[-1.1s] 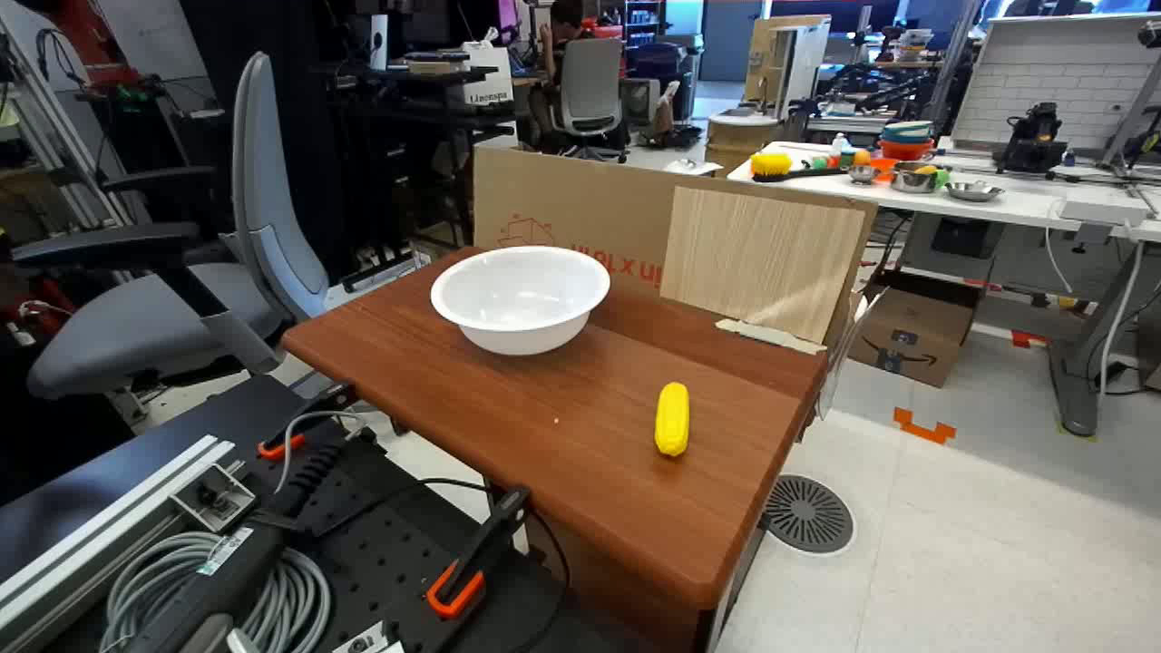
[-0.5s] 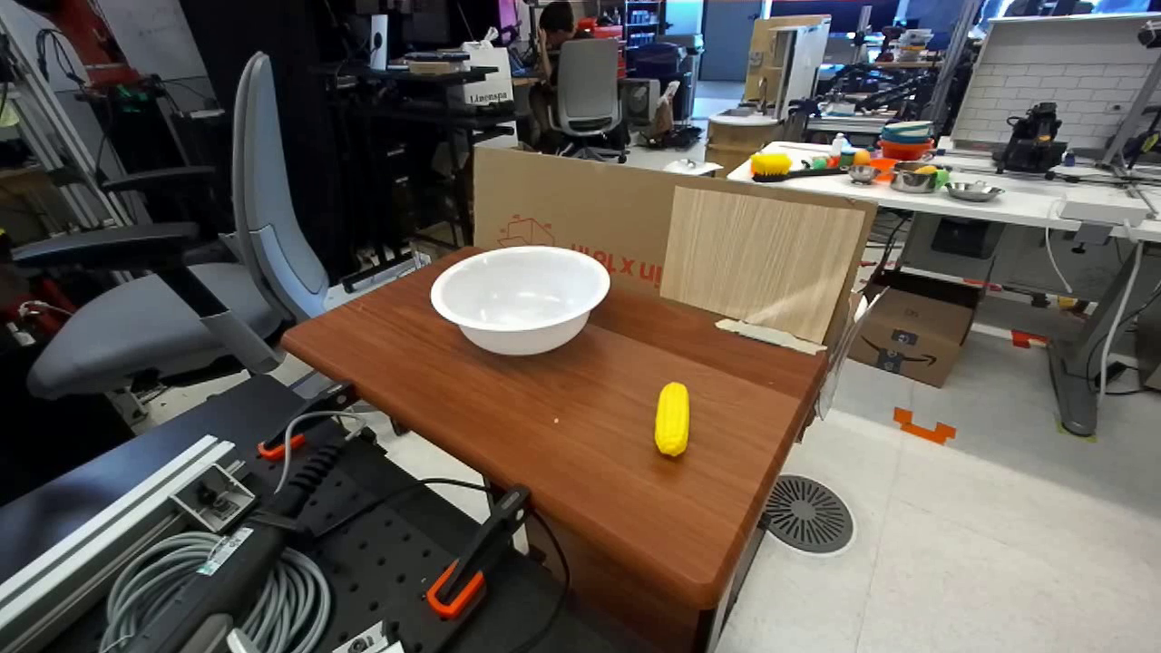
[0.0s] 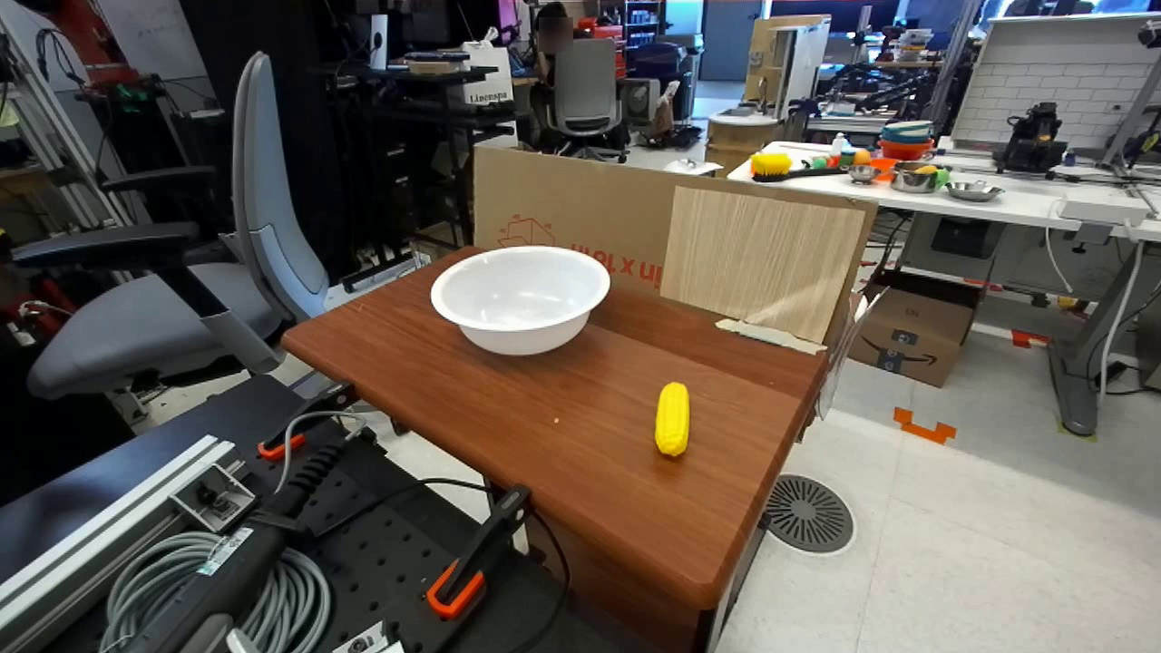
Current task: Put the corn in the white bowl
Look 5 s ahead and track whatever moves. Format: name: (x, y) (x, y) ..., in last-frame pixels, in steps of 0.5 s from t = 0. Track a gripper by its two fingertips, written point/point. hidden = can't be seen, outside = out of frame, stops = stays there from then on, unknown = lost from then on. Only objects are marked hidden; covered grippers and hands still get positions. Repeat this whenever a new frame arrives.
yellow toy corn cob: (673, 419) (673, 419) (673, 419) (673, 419) (673, 419) (673, 419) (673, 419) (673, 419) (676, 419) (686, 420) (712, 418)
gripper: outside (550, 25)/(517, 48) (636, 149)/(596, 142) (674, 165)/(613, 158) (792, 248)/(681, 248) (744, 278)/(663, 251) (723, 353)/(657, 311) (712, 418)/(645, 369) (730, 447)/(641, 403) (762, 457)/(666, 424) (755, 449)/(696, 431)

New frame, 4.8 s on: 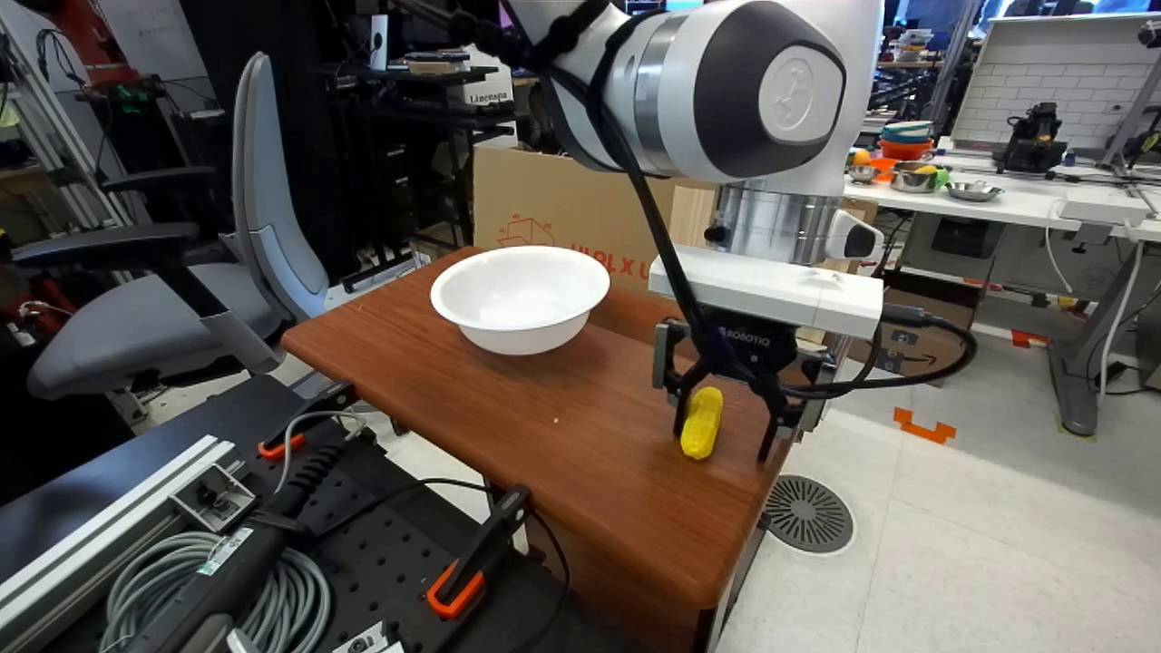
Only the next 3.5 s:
yellow toy corn cob: (702, 423) (726, 411) (663, 347) (593, 280) (532, 225) (529, 258) (544, 289) (557, 305)
gripper: (760, 457)/(680, 432) (743, 430)/(712, 421) (707, 276)/(679, 273) (589, 200)/(566, 203) (553, 227)/(531, 230) (547, 261)/(526, 264) (557, 291)/(534, 293) (582, 274)/(529, 281)

